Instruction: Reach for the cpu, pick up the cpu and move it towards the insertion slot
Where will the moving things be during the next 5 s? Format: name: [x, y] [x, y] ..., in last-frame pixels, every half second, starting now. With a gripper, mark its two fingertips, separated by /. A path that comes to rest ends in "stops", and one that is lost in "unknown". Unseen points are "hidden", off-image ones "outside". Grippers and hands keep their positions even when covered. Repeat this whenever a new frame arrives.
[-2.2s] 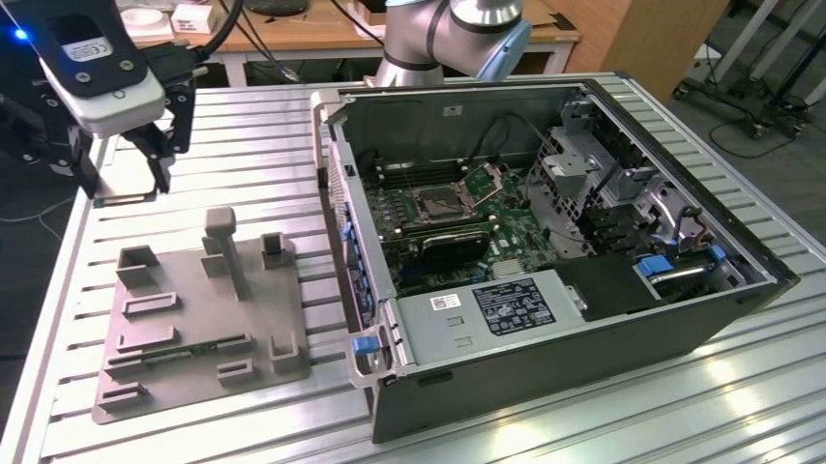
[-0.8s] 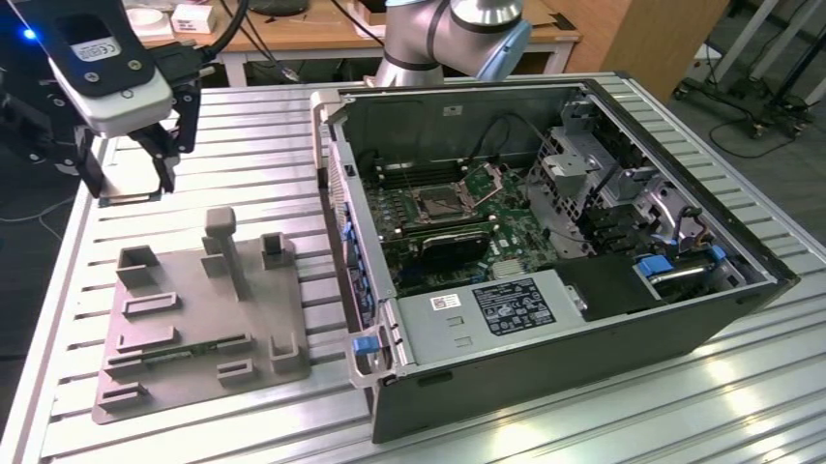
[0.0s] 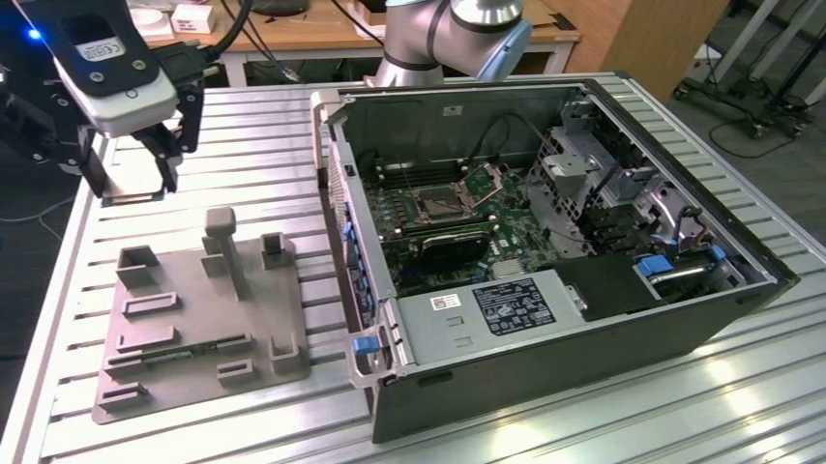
silver CPU chip: [133, 178] [135, 178] [137, 178] [138, 178] [140, 178] [142, 178] [144, 178] stops

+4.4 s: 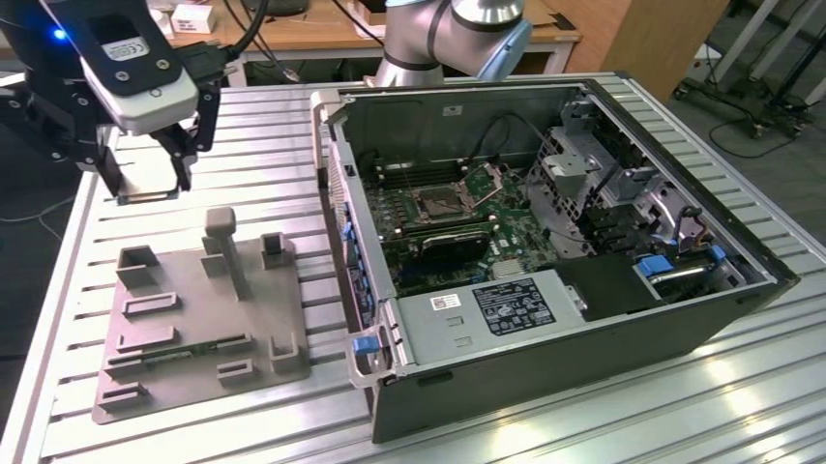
silver CPU chip: [147, 178] [150, 177] [152, 177] [154, 177] [155, 177] [157, 177] [159, 177] [161, 176] [163, 176] stops
gripper: [231, 244]/[178, 250] [233, 243]/[180, 250] [235, 243]/[182, 250] [237, 243]/[184, 250] [238, 243]/[186, 249] [240, 242]/[188, 249] [241, 242]/[189, 249] [243, 242]/[191, 249] stops

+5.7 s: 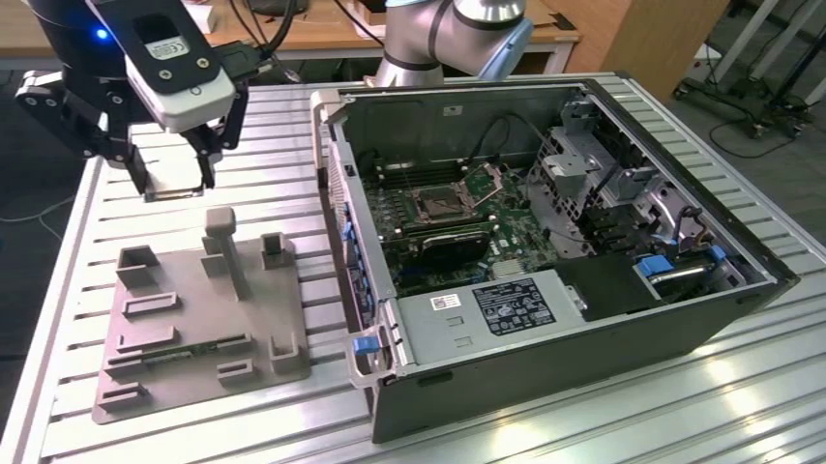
silver CPU chip: [173, 175] [176, 175] [177, 175] [179, 174] [181, 174] [182, 174] [185, 174] [188, 174] [192, 174] [197, 173] [199, 173]
gripper: [253, 241]/[201, 247] [255, 240]/[204, 247] [256, 240]/[205, 247] [258, 240]/[207, 246] [260, 240]/[209, 246] [261, 239]/[210, 246] [262, 239]/[212, 246] [265, 239]/[215, 245] [269, 238]/[218, 245] [273, 238]/[222, 244] [275, 237]/[225, 244]

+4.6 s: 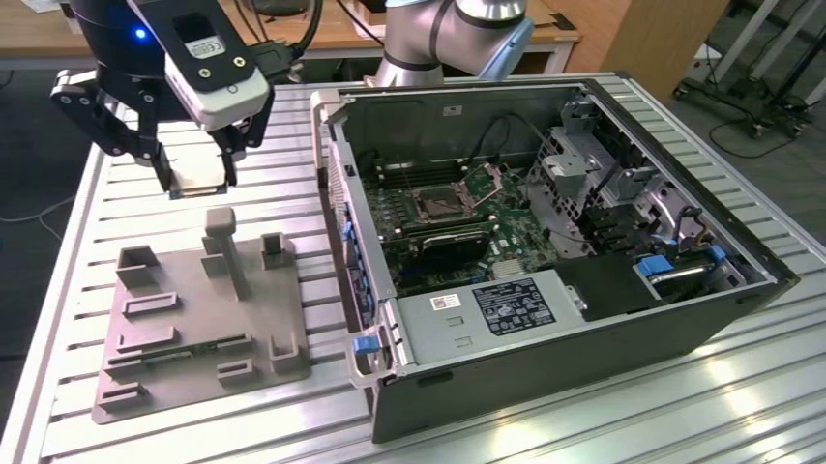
silver CPU chip: [197, 173] [200, 173] [202, 173] [204, 173] [206, 173] [208, 173] [209, 173] [211, 172] [214, 171] stops
gripper: [273, 238]/[223, 244] [276, 237]/[226, 244] [277, 237]/[227, 243] [279, 237]/[229, 243] [281, 237]/[231, 243] [282, 236]/[232, 243] [283, 236]/[234, 243] [285, 236]/[235, 242] [287, 236]/[237, 242] stops

